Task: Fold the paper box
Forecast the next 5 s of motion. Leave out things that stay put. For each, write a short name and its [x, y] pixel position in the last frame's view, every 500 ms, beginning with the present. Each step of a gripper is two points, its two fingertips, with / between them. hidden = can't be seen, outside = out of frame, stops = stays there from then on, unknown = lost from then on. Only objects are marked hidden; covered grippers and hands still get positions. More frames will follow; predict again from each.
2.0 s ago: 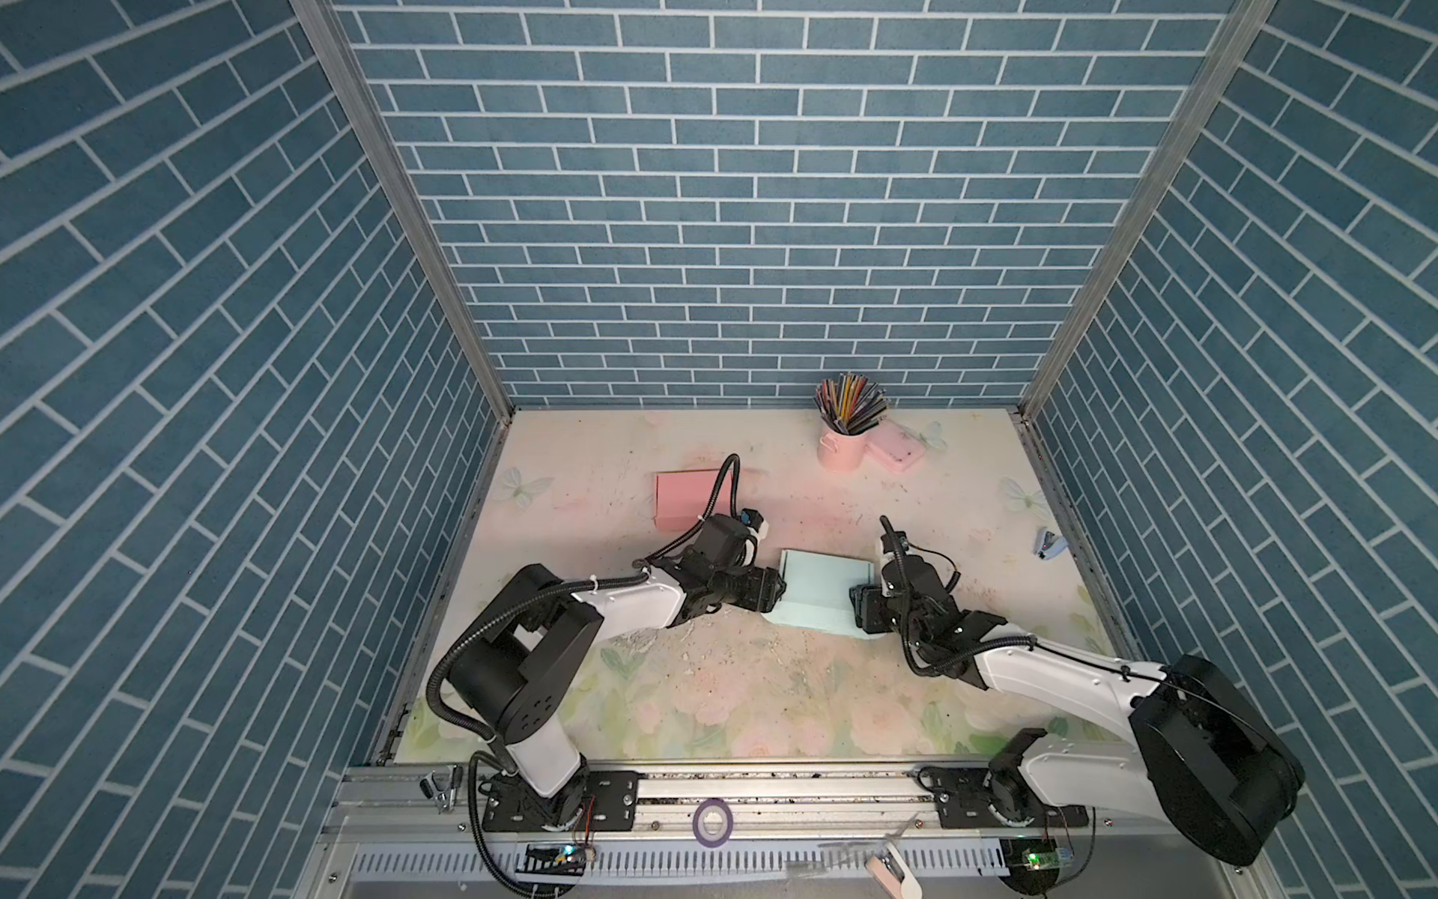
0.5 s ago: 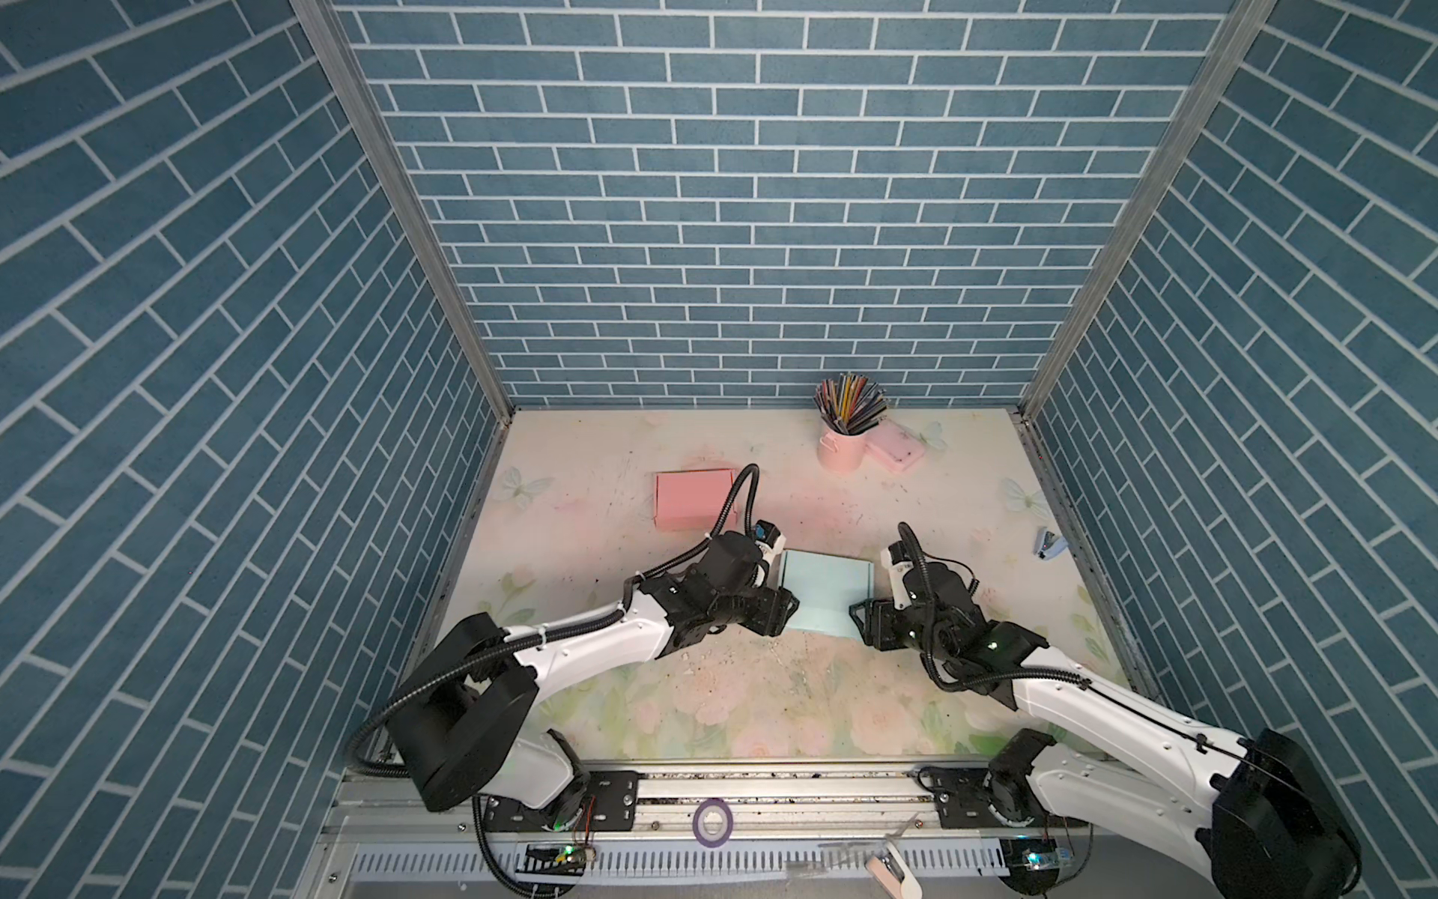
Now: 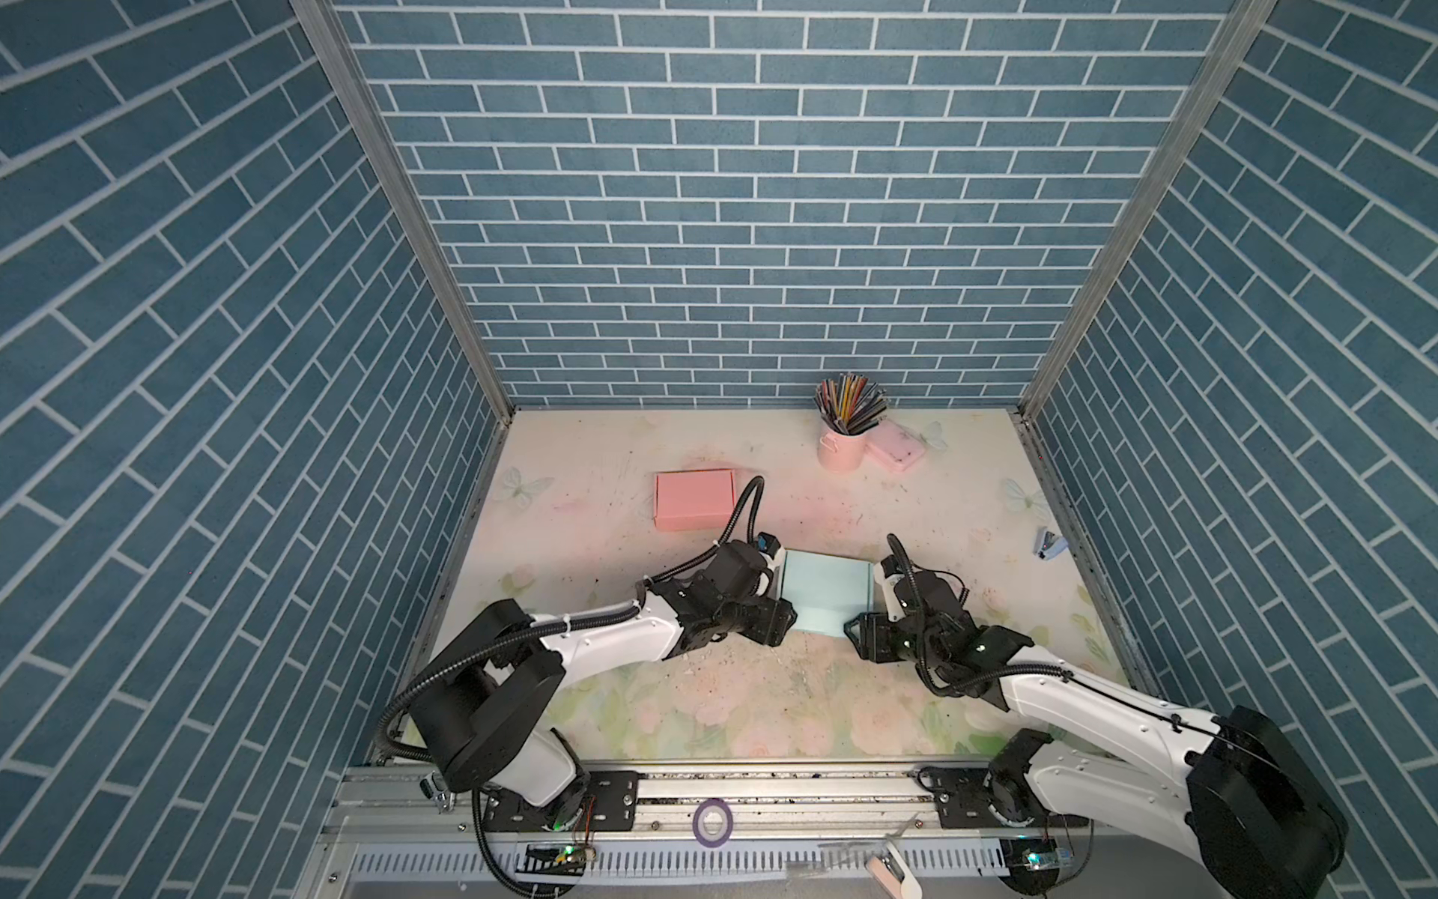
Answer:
robot's left gripper: [761, 603]/[795, 618] [772, 621]/[806, 637] [775, 628]/[809, 643] [759, 638]/[801, 655] [750, 619]/[789, 635] [765, 626]/[799, 641] [771, 628]/[805, 642] [774, 632]/[806, 644] [779, 630]/[808, 641] [777, 625]/[804, 633] [778, 625]/[797, 630]

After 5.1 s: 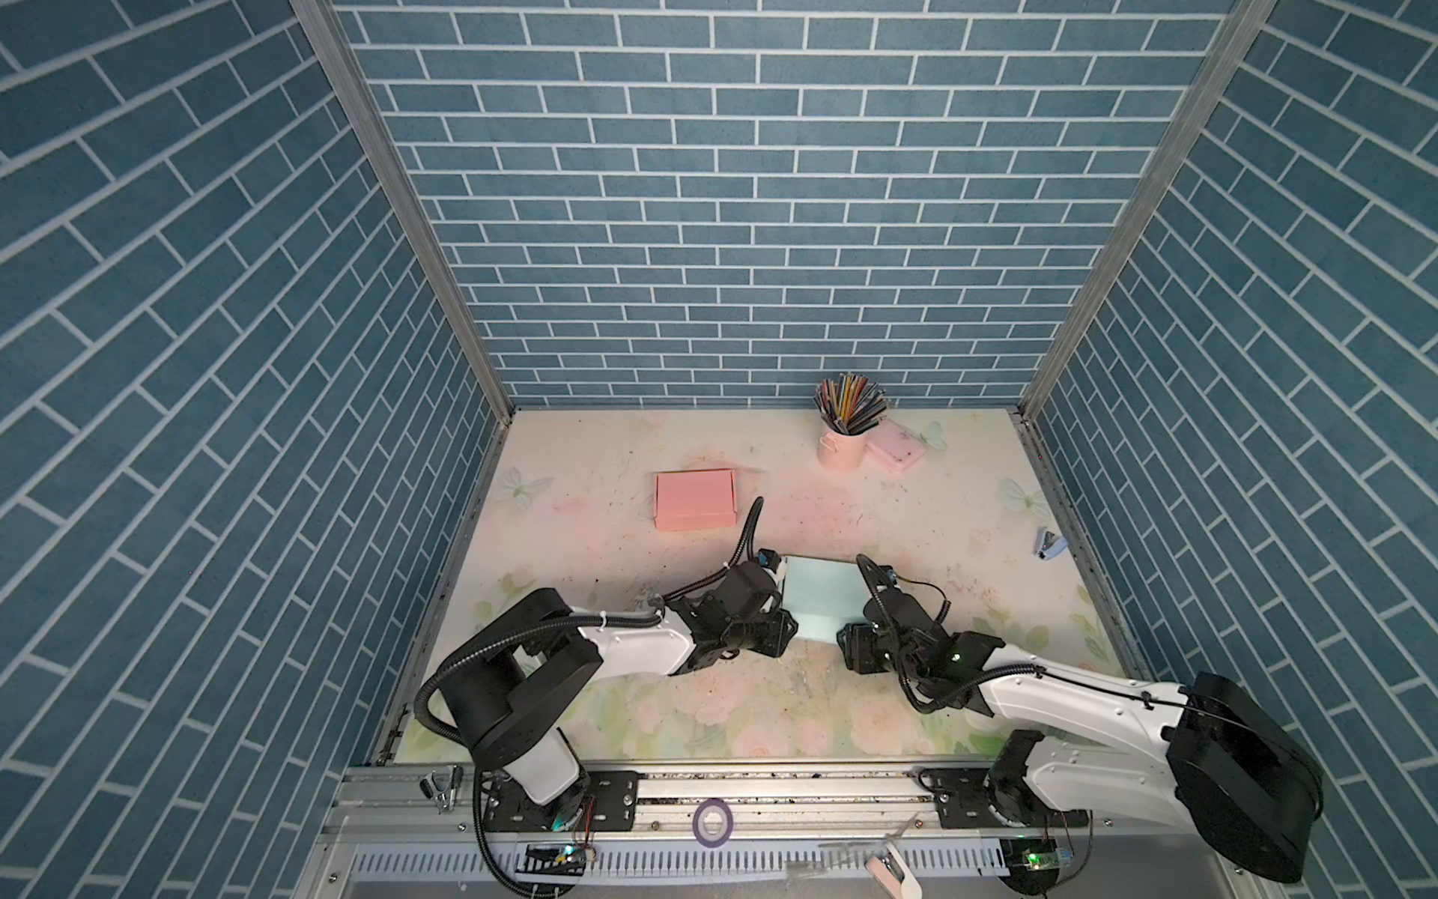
robot's left gripper: [778, 623]/[796, 628] [777, 620]/[796, 625] [759, 587]/[792, 598] [793, 533]/[827, 550] [803, 530]/[834, 548] [802, 526]/[832, 543] [797, 533]/[827, 549] [787, 558]/[818, 573] [782, 544]/[818, 560] [811, 524]/[844, 539] [822, 537]/[851, 548]
robot's right gripper: [838, 637]/[870, 635] [841, 634]/[872, 633] [844, 626]/[875, 626] [844, 624]/[875, 623] [843, 615]/[873, 615] [845, 607]/[875, 605] [853, 606]/[884, 605] [866, 607]/[897, 607] [878, 603]/[912, 605] [878, 608]/[891, 609] [866, 604]/[879, 605]

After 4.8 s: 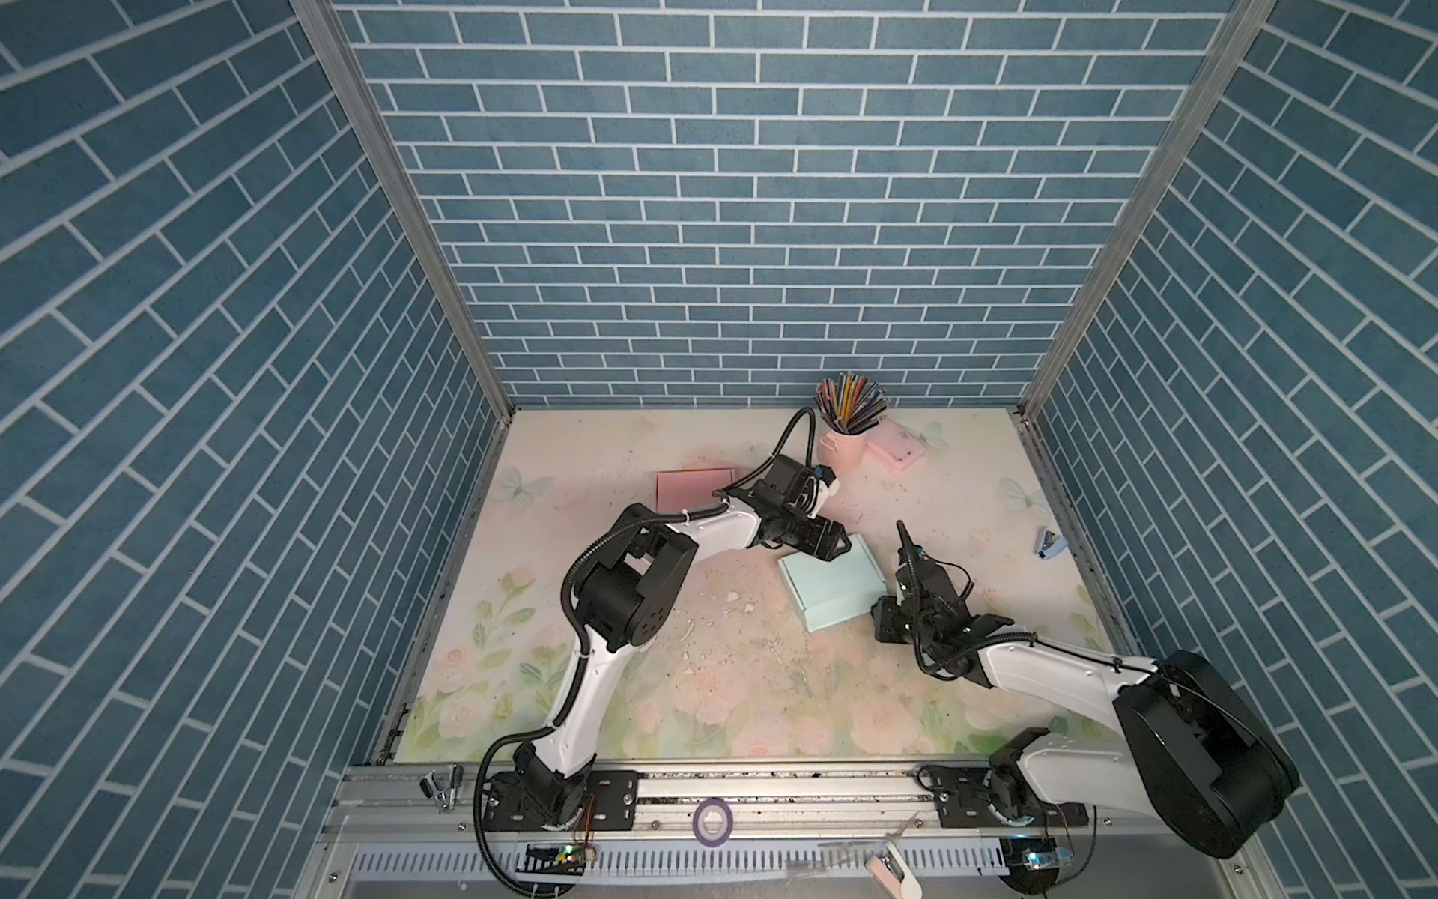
light blue paper box: [834, 582] [827, 576] [823, 576] [818, 580] [809, 580] [807, 584] [809, 584] [809, 593] stops
robot's left gripper: [817, 534]/[848, 546] [825, 536]/[852, 546] [827, 535]/[852, 545] [824, 541]/[849, 551] [817, 545]/[843, 553] [812, 550]/[838, 557] [815, 550]/[841, 557] [809, 560]/[837, 567] stops
robot's right gripper: [874, 610]/[886, 611] [861, 599]/[874, 600] [857, 598]/[868, 599] [838, 609]/[849, 608] [829, 608]/[841, 608] [829, 612]/[840, 611] [827, 613]/[838, 612] [830, 623]/[844, 621] [864, 610]/[876, 611] [871, 619]/[876, 619] [859, 604]/[863, 604]

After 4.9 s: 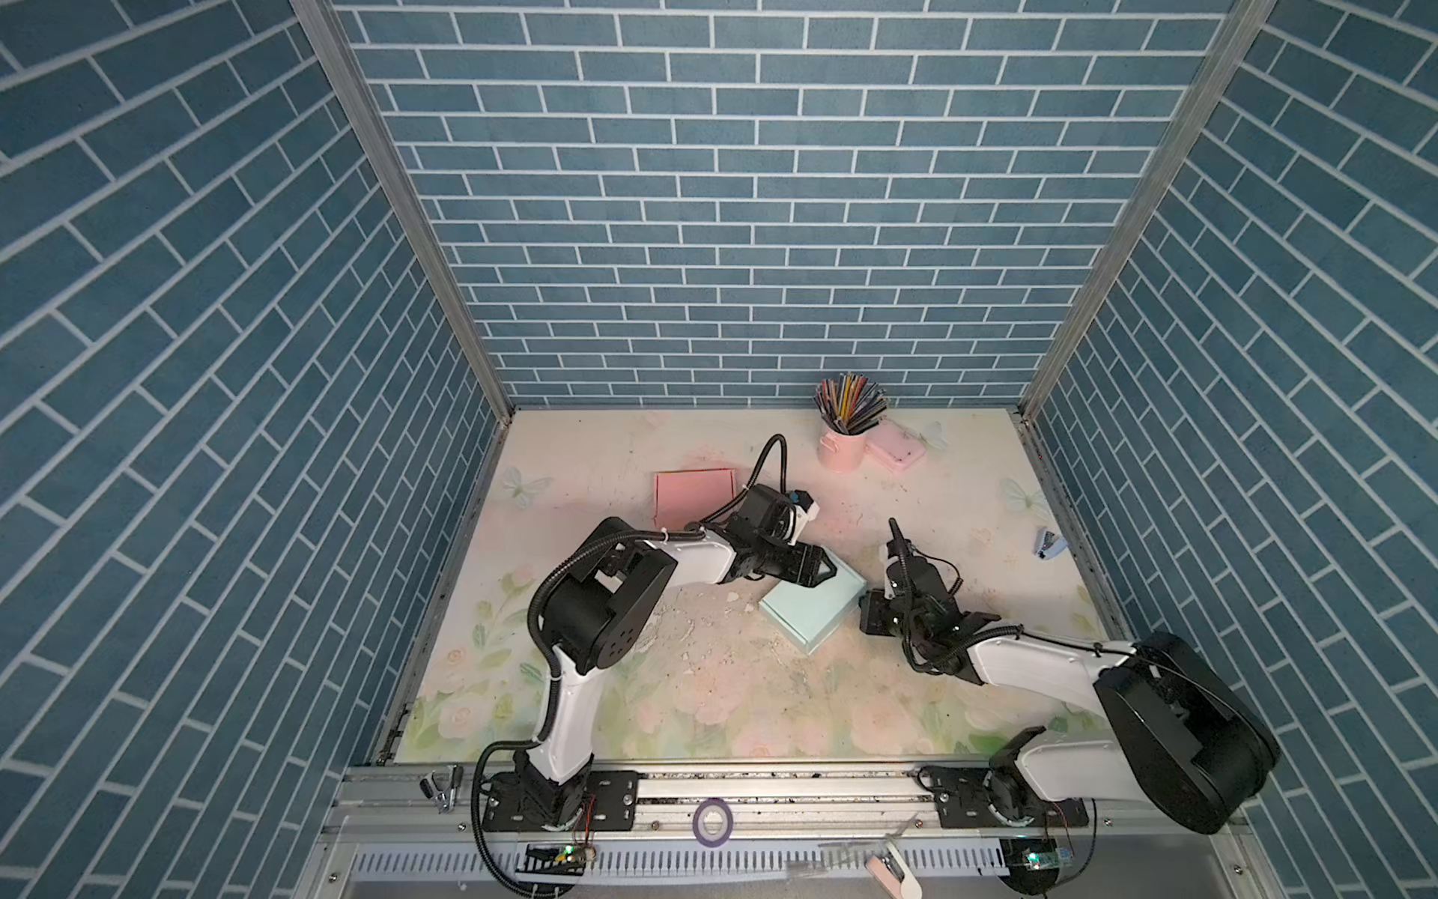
light blue paper box: [813, 598] [809, 587] [807, 592] [806, 592] [805, 589] [804, 588] [802, 587] [801, 587] [800, 587] [800, 585] [801, 557]
robot's left gripper: [808, 564]/[835, 572] [812, 554]/[839, 563] [812, 556]/[841, 565] [779, 536]/[811, 545] [761, 568]/[793, 577] [767, 565]/[796, 573] [757, 557]/[791, 564] [736, 557]/[772, 566] [746, 595]/[774, 600] [755, 604]/[782, 608] [763, 580]/[789, 583]
robot's right gripper: [860, 602]/[864, 602] [850, 600]/[854, 600] [837, 614]/[842, 614] [845, 604]/[849, 604] [810, 627]/[811, 627] [782, 635]/[782, 635] [770, 632]/[776, 630] [819, 574]/[838, 572] stops

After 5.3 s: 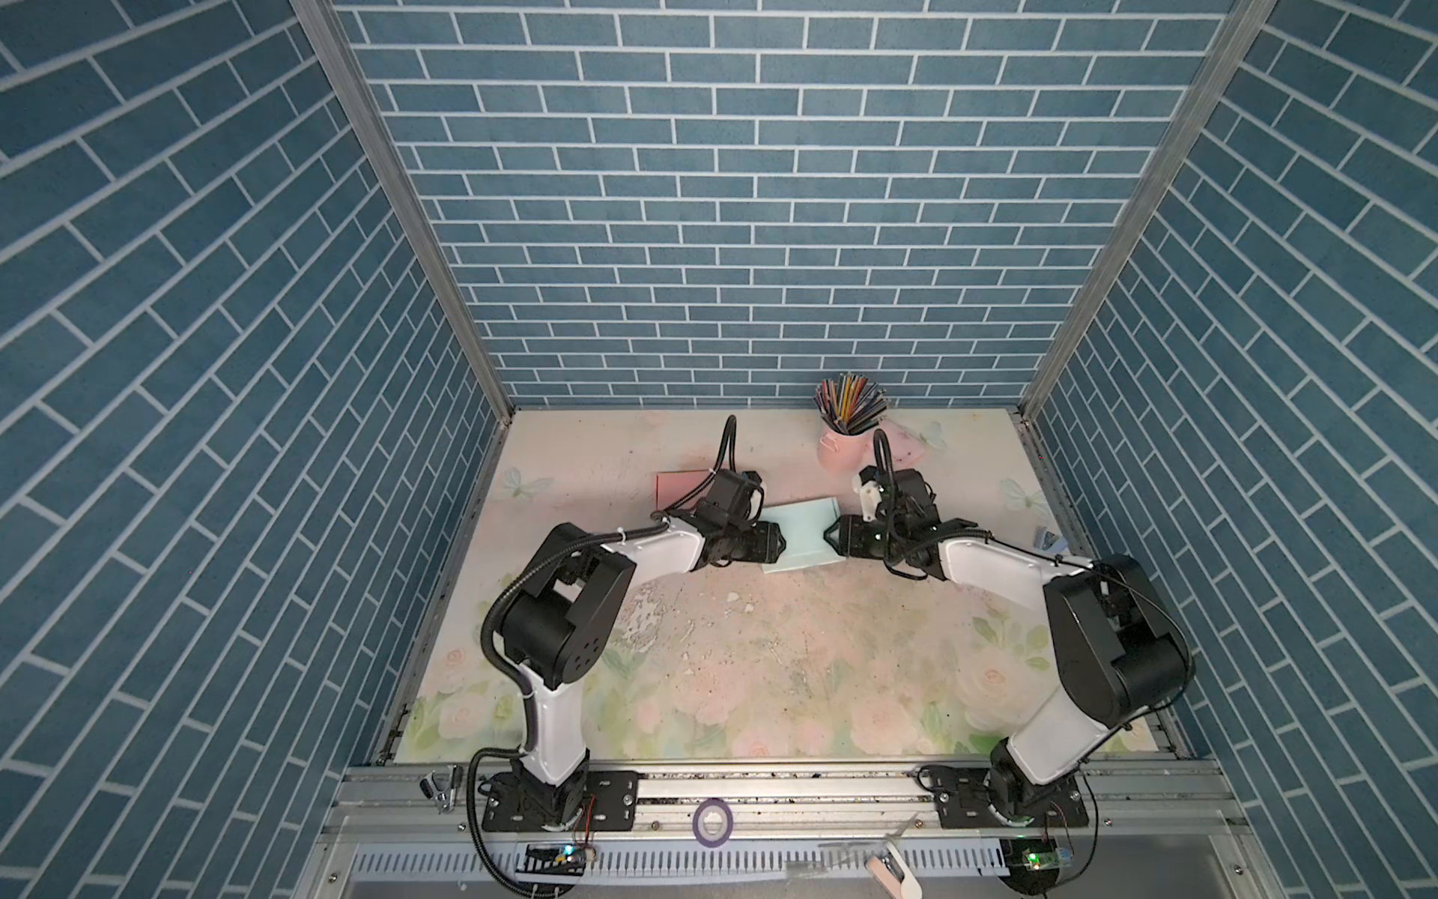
robot's left gripper: [760, 544]/[786, 546] [762, 505]/[788, 507] [760, 507]/[786, 508] [753, 507]/[797, 512] [723, 542]/[770, 554] [647, 587]/[702, 599] [583, 579]/[646, 579] [548, 565]/[611, 563] [537, 554]/[597, 549] [546, 540]/[604, 536] [548, 533]/[605, 529]
robot's right gripper: [823, 536]/[843, 538] [820, 528]/[840, 531] [819, 520]/[839, 523] [817, 502]/[850, 503] [834, 531]/[873, 526] [884, 556]/[938, 553] [947, 556]/[1009, 566] [973, 543]/[1035, 558] [975, 544]/[1033, 560] [982, 535]/[1039, 553] [981, 532]/[1035, 548]

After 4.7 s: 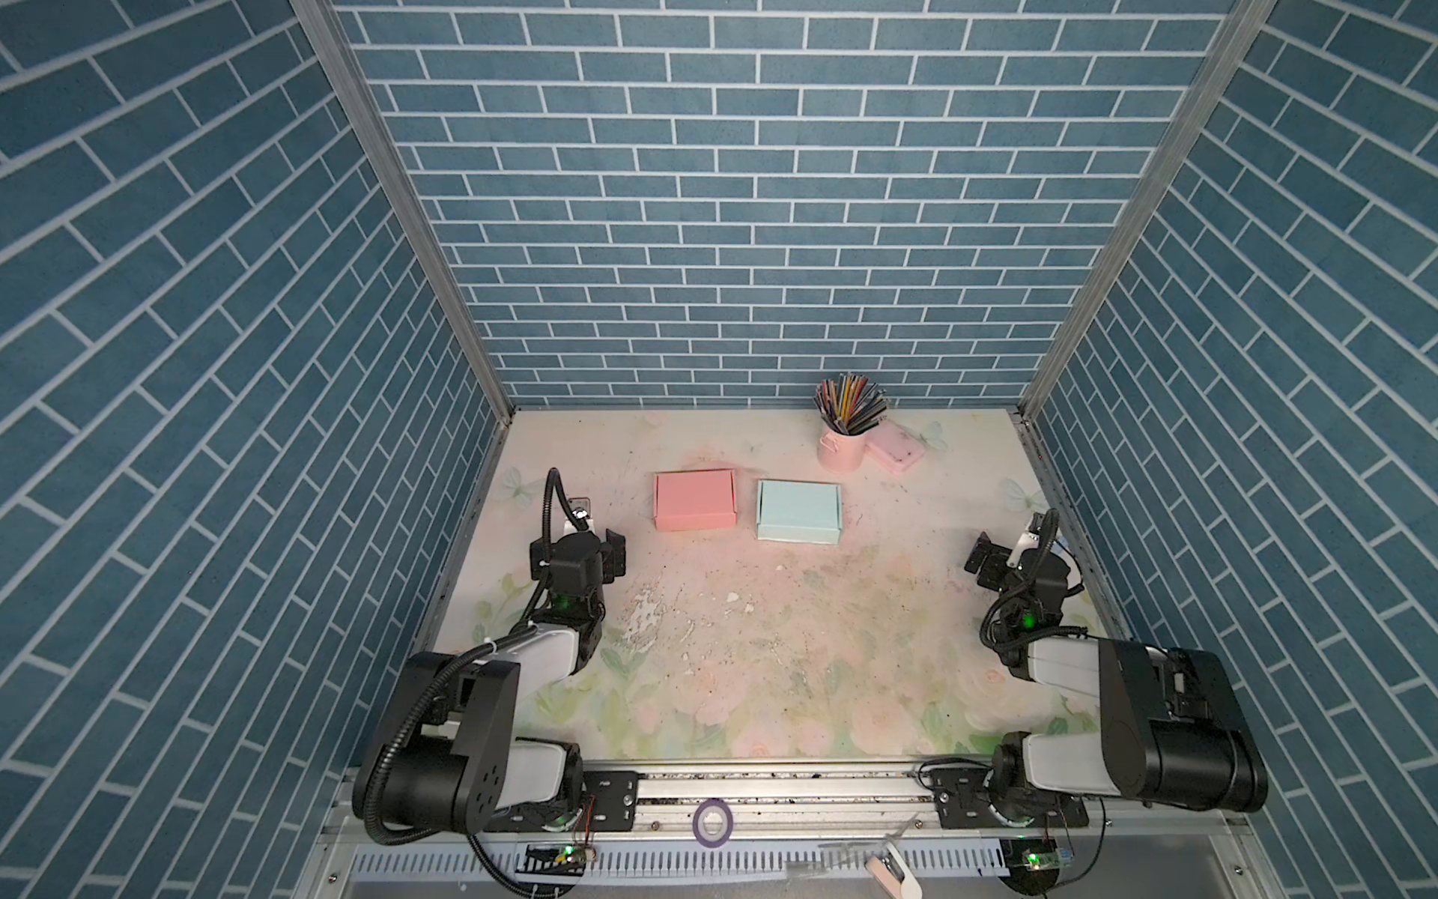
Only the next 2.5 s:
robot's right gripper: [985, 536]/[1041, 554] [974, 534]/[1028, 549] [972, 532]/[1025, 546] [965, 524]/[1018, 535] stops

